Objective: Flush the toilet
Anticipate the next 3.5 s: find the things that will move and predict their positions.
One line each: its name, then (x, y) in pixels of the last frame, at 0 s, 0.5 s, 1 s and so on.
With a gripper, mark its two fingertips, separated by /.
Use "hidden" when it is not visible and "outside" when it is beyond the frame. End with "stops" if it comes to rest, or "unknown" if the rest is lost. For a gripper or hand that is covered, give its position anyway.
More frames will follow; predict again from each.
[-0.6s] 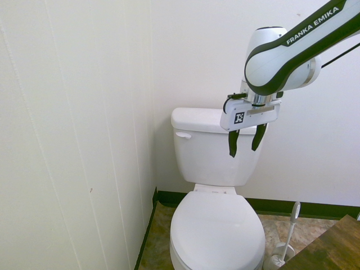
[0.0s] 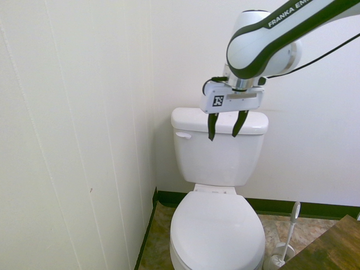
robot gripper: (212, 141)/(234, 137) (199, 135)/(220, 133) (186, 130)/(206, 129) (174, 124)/(193, 126) (178, 126)/(188, 127) (181, 132)/(185, 132) (181, 135)/(182, 135) (180, 137)/(181, 137)

